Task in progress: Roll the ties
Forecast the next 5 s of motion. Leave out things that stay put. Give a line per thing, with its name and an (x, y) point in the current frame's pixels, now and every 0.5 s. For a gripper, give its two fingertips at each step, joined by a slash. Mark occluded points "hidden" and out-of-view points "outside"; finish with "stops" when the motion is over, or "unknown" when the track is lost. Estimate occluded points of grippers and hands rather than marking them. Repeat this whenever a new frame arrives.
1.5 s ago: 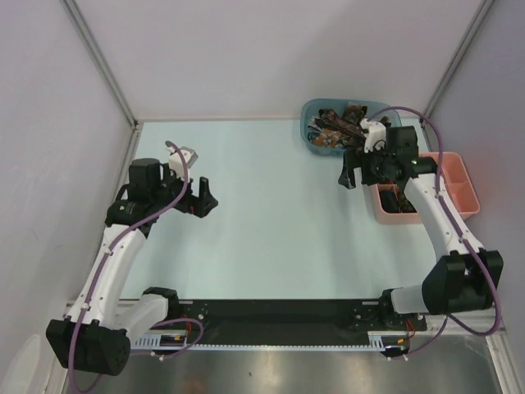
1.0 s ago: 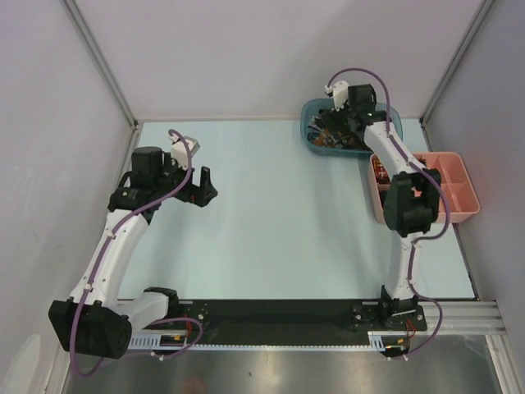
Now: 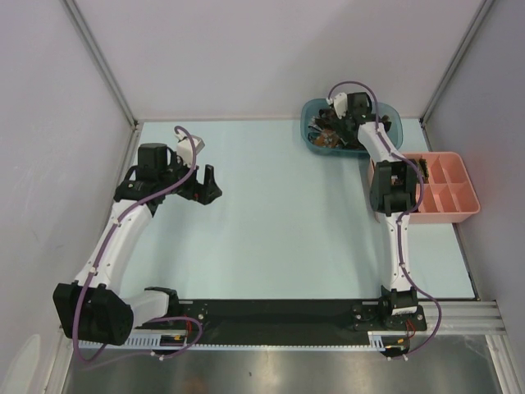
dark brown patterned tie: (346, 127) (347, 128) (347, 129) (348, 130) (348, 130) (348, 130) (348, 130) (348, 128) (329, 130) (277, 171) (265, 203)
robot's left gripper: (198, 182)/(221, 192) (199, 182)/(221, 191) (199, 183)/(221, 193) (200, 183)/(222, 193) (201, 185)/(223, 194) (201, 186)/(223, 195) (201, 186)/(223, 195) (200, 184)/(222, 194) (185, 170)/(208, 177) (182, 170)/(205, 179) (205, 218)/(216, 241)
robot's right gripper: (348, 139)/(361, 129) (346, 137)/(359, 128) (343, 138)/(356, 129) (346, 136)/(358, 129) (352, 130)/(360, 126) (352, 128)/(360, 124) (356, 126)/(356, 126) (354, 122)/(354, 122) (334, 64)/(334, 64) (289, 111)/(296, 106) (312, 220)/(325, 217)

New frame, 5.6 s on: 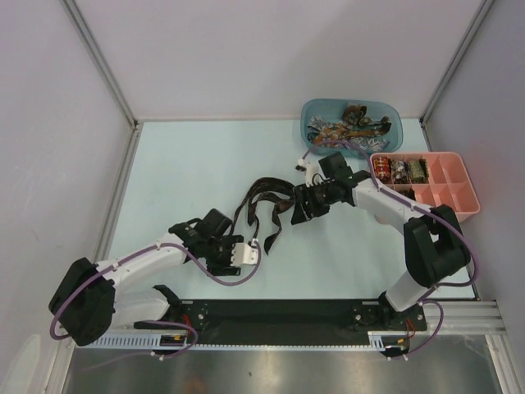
dark brown patterned tie: (264, 209) (256, 205) (252, 203) (260, 201) (262, 201) (266, 201) (274, 201) (274, 201) (274, 204) (277, 223) (274, 236)
robot's left gripper: (229, 255)/(227, 274) (223, 257)/(223, 257) (183, 211)/(183, 211) (177, 205)/(188, 214) (183, 206)/(198, 219) (185, 217)/(190, 221) (175, 199)/(192, 215) (196, 190)/(208, 210) (202, 213)/(202, 214) (187, 236)/(187, 236) (180, 225)/(182, 232)
robot's right gripper: (292, 223)/(301, 219) (269, 218)/(278, 213) (282, 224)/(290, 218) (286, 207)/(296, 200) (250, 204)/(259, 195) (287, 215)/(290, 211) (306, 201)/(318, 186) (297, 199)/(314, 189) (308, 211)/(309, 211) (327, 240)/(327, 240) (321, 234)/(326, 219)

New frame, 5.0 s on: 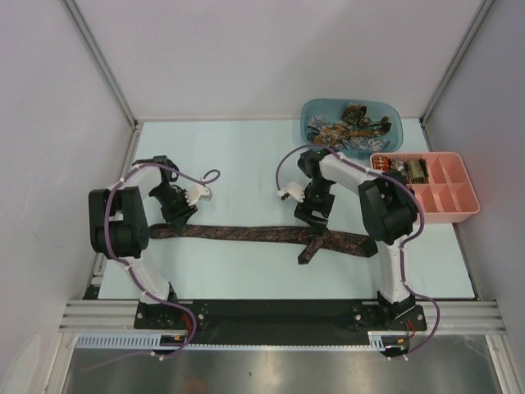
robot's left gripper: (180, 225)/(182, 232) (185, 210)/(192, 228) (207, 221)/(210, 238) (210, 233)/(210, 233) (205, 232)/(205, 232) (201, 230)/(201, 230) (195, 236)/(195, 236) (191, 233)/(191, 233) stops
robot's right gripper: (321, 234)/(326, 219) (330, 224)/(337, 219) (301, 246)/(306, 239) (295, 263)/(298, 254) (312, 254)/(312, 254) (347, 237)/(349, 234) (358, 237)/(365, 232) (356, 244)/(362, 239) (344, 233)/(350, 228) (351, 237)/(351, 237) (352, 241)/(358, 235)

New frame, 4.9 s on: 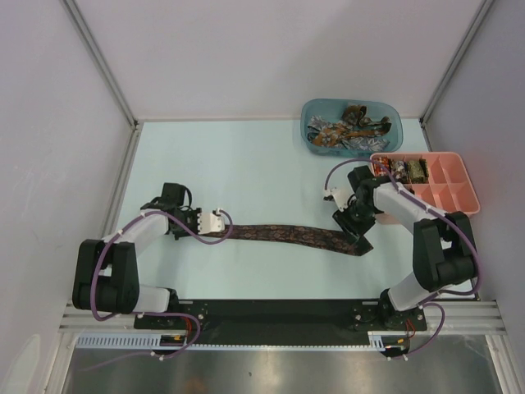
dark brown patterned tie: (281, 235) (281, 235) (287, 238) (314, 244) (331, 246) stops
robot's left gripper: (191, 230)/(191, 231) (191, 229)/(191, 231) (194, 222)/(195, 232) (206, 215)/(209, 236) (217, 224)/(219, 243) (217, 238)/(217, 244) (204, 223)/(206, 243) (202, 203)/(209, 230) (208, 188)/(216, 216) (208, 226)/(208, 250) (207, 232)/(206, 248)
robot's right gripper: (351, 243)/(356, 237) (356, 250)/(364, 242) (367, 249)/(367, 249) (417, 250)/(417, 250) (437, 250)/(450, 233) (353, 235)/(359, 217) (283, 240)/(287, 230) (263, 230)/(272, 215) (252, 167)/(269, 152) (252, 244)/(262, 231) (257, 245)/(264, 235)

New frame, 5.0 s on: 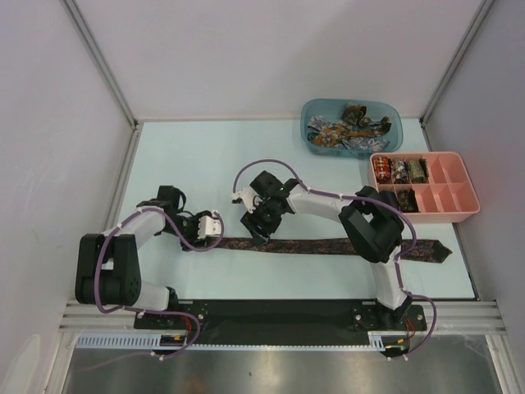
robot's left gripper: (207, 232)/(206, 248) (207, 233)/(207, 242) (222, 232)/(221, 238) (236, 236)/(235, 241) (238, 236)/(238, 239) (239, 239)/(239, 243) (239, 236)/(238, 244) (231, 229)/(231, 252) (235, 240)/(235, 248) (236, 240)/(236, 248) (232, 233)/(232, 250)
robot's right gripper: (257, 245)/(264, 235) (257, 241)/(261, 234) (256, 237)/(259, 233) (262, 230)/(266, 229) (248, 238)/(252, 238) (242, 238)/(248, 239) (246, 240)/(246, 240) (249, 240)/(249, 240) (249, 240)/(250, 240) (245, 239)/(249, 240) (252, 240)/(252, 240)

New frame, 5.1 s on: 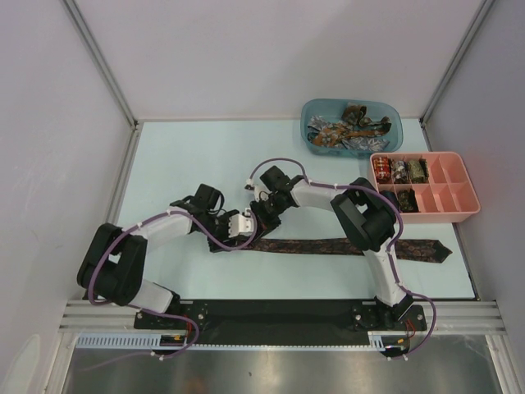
robot's left gripper: (231, 233)/(231, 250) (233, 239)/(233, 247) (243, 241)/(242, 248) (242, 242)/(240, 249) (240, 242)/(239, 250) (240, 241)/(238, 250) (239, 241)/(238, 249) (239, 241)/(238, 249) (238, 236)/(235, 250) (234, 226)/(232, 250) (247, 233)/(245, 253)
robot's right gripper: (253, 240)/(253, 240) (254, 241)/(254, 241) (253, 241)/(253, 241) (260, 232)/(264, 232) (253, 236)/(262, 236) (256, 239)/(256, 239) (256, 235)/(264, 237) (249, 236)/(258, 238) (256, 240)/(256, 240) (261, 242)/(261, 242) (260, 242)/(260, 242)

